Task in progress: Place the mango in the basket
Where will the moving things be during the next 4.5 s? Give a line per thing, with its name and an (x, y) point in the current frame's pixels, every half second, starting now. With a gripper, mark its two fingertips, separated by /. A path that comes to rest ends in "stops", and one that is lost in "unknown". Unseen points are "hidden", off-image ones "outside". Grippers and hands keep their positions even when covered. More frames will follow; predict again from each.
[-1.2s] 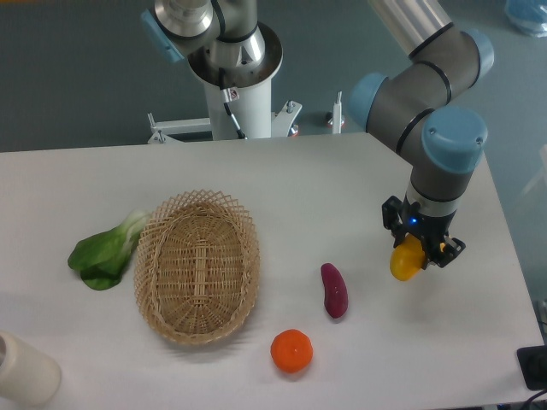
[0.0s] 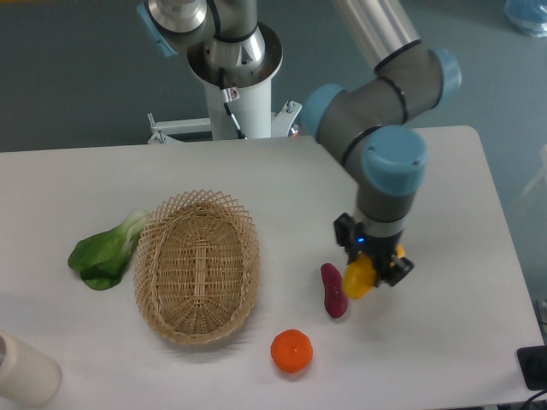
yellow mango: (372, 271) (285, 278) (225, 268) (194, 264) (190, 281) stops
gripper: (372, 280)/(354, 266) (293, 290)/(276, 275) (222, 280)/(208, 264) (192, 276)/(178, 259) (192, 290)/(165, 257) (240, 289)/(207, 260) (349, 274)/(312, 245) (407, 255)/(371, 224) (419, 252)/(383, 221) (414, 250)/(379, 218)

